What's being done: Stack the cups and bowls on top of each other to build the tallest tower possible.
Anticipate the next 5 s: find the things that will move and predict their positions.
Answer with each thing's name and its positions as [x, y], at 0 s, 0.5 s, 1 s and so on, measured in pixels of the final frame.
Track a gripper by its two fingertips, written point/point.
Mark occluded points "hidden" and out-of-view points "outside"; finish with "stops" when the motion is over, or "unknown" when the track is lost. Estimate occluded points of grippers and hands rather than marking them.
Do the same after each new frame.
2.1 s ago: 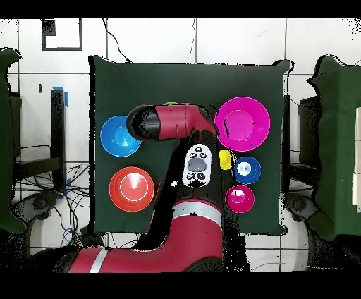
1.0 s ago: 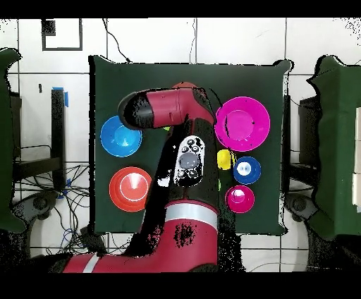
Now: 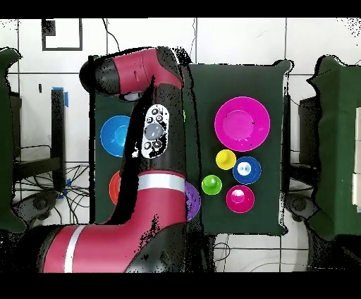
small orange bowl: hidden [166, 80] [167, 79] [168, 74] [165, 69] hidden hidden hidden [169, 80] [169, 81] [171, 82]
gripper: [152, 78]/[152, 78] [151, 81]/[151, 81] [152, 79]/[152, 79] [154, 73]/[154, 73] [150, 69]/[150, 69] [147, 65]/[147, 65] [149, 69]/[149, 69] [152, 78]/[152, 78] [153, 84]/[153, 84] stops

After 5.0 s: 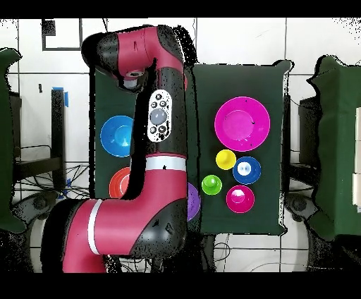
small orange bowl: [171, 82] [174, 91] [176, 99] [176, 100] [175, 99] hidden hidden hidden hidden hidden hidden
gripper: [156, 85]/[156, 85] [160, 96]/[160, 96] [161, 104]/[161, 104] [161, 103]/[161, 103] [158, 99]/[158, 99] [155, 97]/[155, 97] [154, 97]/[154, 97] [155, 100]/[155, 100] [155, 104]/[155, 104] [156, 106]/[156, 106] [156, 109]/[156, 109]

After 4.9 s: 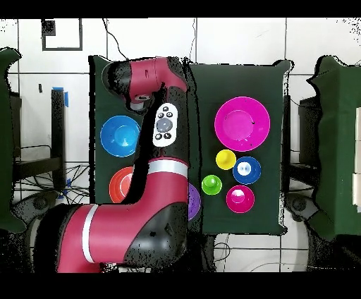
gripper: [156, 108]/[156, 108] [156, 111]/[156, 111] [156, 114]/[156, 114] [155, 114]/[155, 114] [155, 114]/[155, 114] [155, 114]/[155, 114] [155, 114]/[155, 114] [153, 114]/[156, 114] [149, 114]/[159, 114] stops

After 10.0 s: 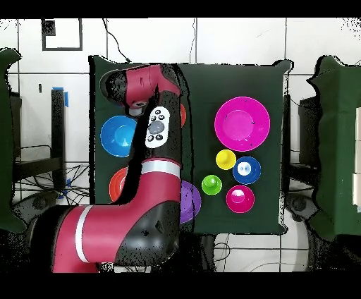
gripper: [150, 112]/[161, 111] [156, 112]/[156, 112] [156, 112]/[156, 112] [156, 114]/[156, 114] [153, 114]/[158, 114] [150, 111]/[160, 110] [150, 109]/[160, 108] [150, 107]/[160, 106] [148, 98]/[158, 97] [145, 84]/[156, 83] [147, 70]/[159, 68]

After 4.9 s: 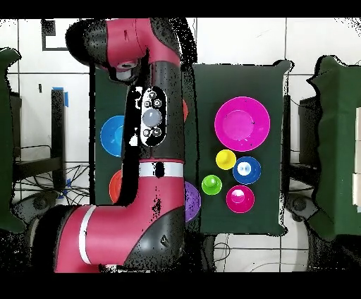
gripper: [146, 72]/[158, 71] [154, 59]/[167, 57] [168, 60]/[180, 57] [181, 62]/[193, 59] [194, 59]/[206, 55] [205, 56]/[218, 51] [206, 57]/[219, 53] [206, 62]/[218, 57] [210, 70]/[222, 66] [217, 79]/[229, 75] [226, 87]/[239, 83]

